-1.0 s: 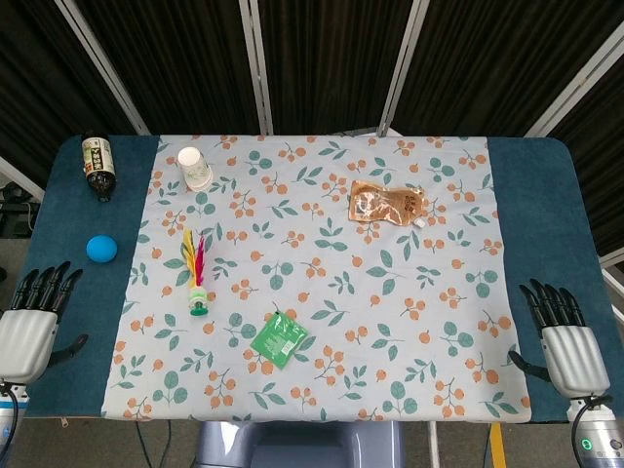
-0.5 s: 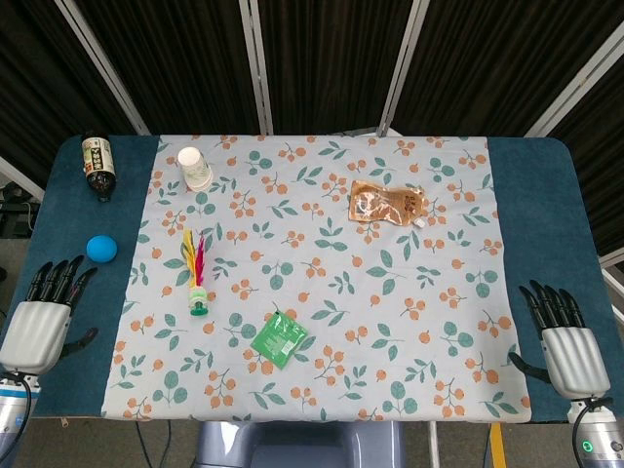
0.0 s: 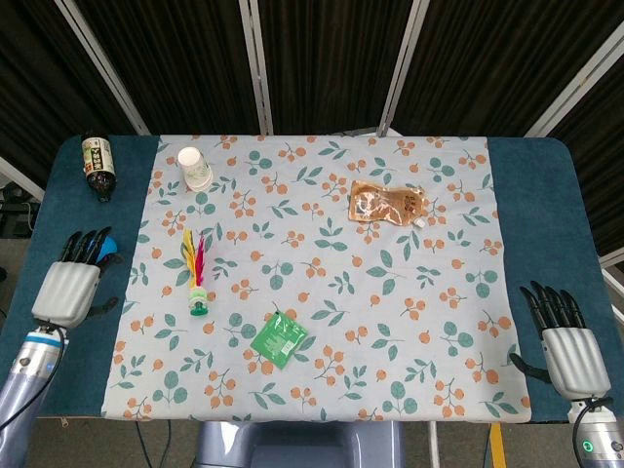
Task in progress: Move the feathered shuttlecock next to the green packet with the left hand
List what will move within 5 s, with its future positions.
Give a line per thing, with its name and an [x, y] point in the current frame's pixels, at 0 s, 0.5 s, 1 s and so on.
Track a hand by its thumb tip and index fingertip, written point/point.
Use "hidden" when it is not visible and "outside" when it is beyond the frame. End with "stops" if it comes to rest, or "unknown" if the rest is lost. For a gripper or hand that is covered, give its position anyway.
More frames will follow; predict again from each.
feathered shuttlecock: [196, 274] [196, 274] [196, 274] [196, 274] [196, 274] [196, 274] [196, 274] [194, 273] [199, 258] [217, 247] [239, 263]
left robot hand: [117, 299]/[123, 259] [149, 262]/[160, 236] [174, 253]/[185, 233] [182, 250]/[191, 232] [186, 246]/[193, 232] [187, 244]/[192, 234] [188, 243]/[192, 236] [185, 239]/[189, 232] [191, 232]/[196, 226] [211, 234]/[217, 228] [237, 243]/[242, 237]

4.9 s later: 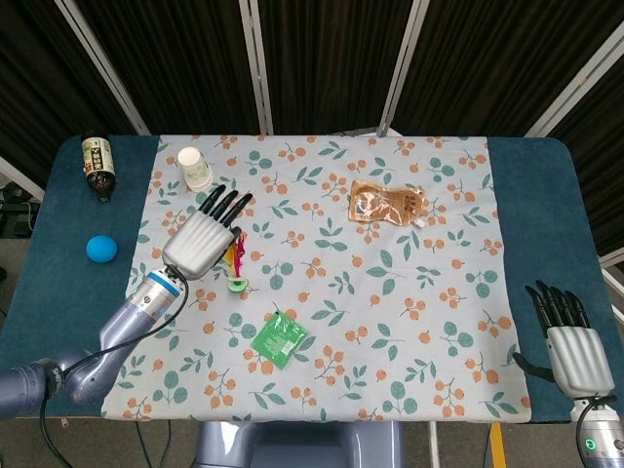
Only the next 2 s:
feathered shuttlecock: [235, 261] [257, 268] [261, 284] [253, 303] [254, 300]
left robot hand: [233, 240]/[238, 234] [252, 254]/[257, 248] [260, 267]/[265, 261] [247, 284]/[273, 246] [183, 303]/[202, 239]

